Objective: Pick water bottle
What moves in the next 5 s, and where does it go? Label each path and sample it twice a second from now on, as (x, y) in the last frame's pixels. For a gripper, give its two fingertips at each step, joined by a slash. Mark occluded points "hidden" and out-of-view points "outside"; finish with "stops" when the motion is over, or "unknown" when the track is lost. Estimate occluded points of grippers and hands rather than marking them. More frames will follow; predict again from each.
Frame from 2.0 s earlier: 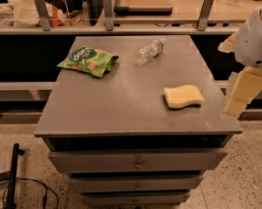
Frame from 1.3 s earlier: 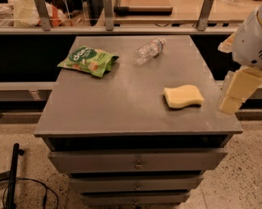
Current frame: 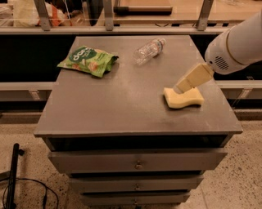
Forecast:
robot gripper: (176, 90)/(210, 47) (166, 81)/(201, 45) (162, 70)/(197, 40) (160, 67)/(195, 39) (151, 73)/(188, 43) (137, 88)/(178, 54) (131, 95)/(173, 58) (131, 93)/(173, 57) (131, 89)/(174, 54) (132, 85)/(175, 51) (129, 79)/(176, 47)

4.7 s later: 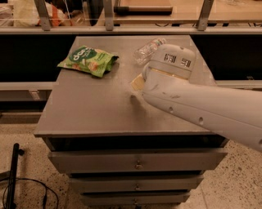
robot gripper: (131, 85)/(175, 51) (128, 76)/(177, 45) (126, 69)/(177, 42) (126, 63)/(176, 41) (125, 56)/(175, 39) (122, 54)/(172, 40) (120, 53)/(169, 41) (117, 53)/(164, 43) (114, 53)/(158, 44) (113, 53)/(152, 45) (113, 52)/(151, 45)

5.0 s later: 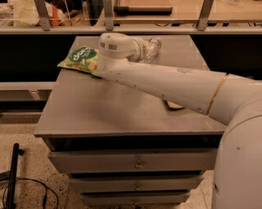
clear plastic water bottle: (150, 51) (150, 51) (151, 52) (149, 52) (142, 50) (137, 49) (133, 49) stops
green chip bag: (88, 61) (88, 61) (88, 61) (88, 61) (88, 61) (88, 61) (88, 61) (87, 61) (85, 61) (83, 61) (82, 61)
robot gripper: (113, 52)/(151, 45) (115, 54)/(154, 45) (117, 57)/(158, 45) (118, 58)/(161, 45) (117, 57)/(165, 48) (116, 56)/(167, 50) (117, 55)/(166, 50) (117, 54)/(164, 49) (115, 54)/(161, 47) (112, 54)/(158, 44) (114, 53)/(154, 44)

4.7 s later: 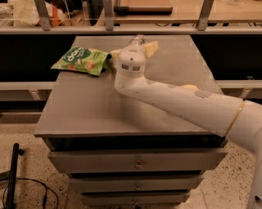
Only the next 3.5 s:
clear plastic water bottle: (131, 48) (132, 48) (133, 48) (133, 48) (133, 47) (136, 43) (136, 37) (134, 32)
robot gripper: (111, 53)/(157, 43) (115, 52)/(152, 45) (120, 51)/(146, 47) (123, 50)/(142, 48) (124, 50)/(140, 48) (125, 46)/(143, 44) (124, 42)/(143, 39) (122, 38)/(142, 36)

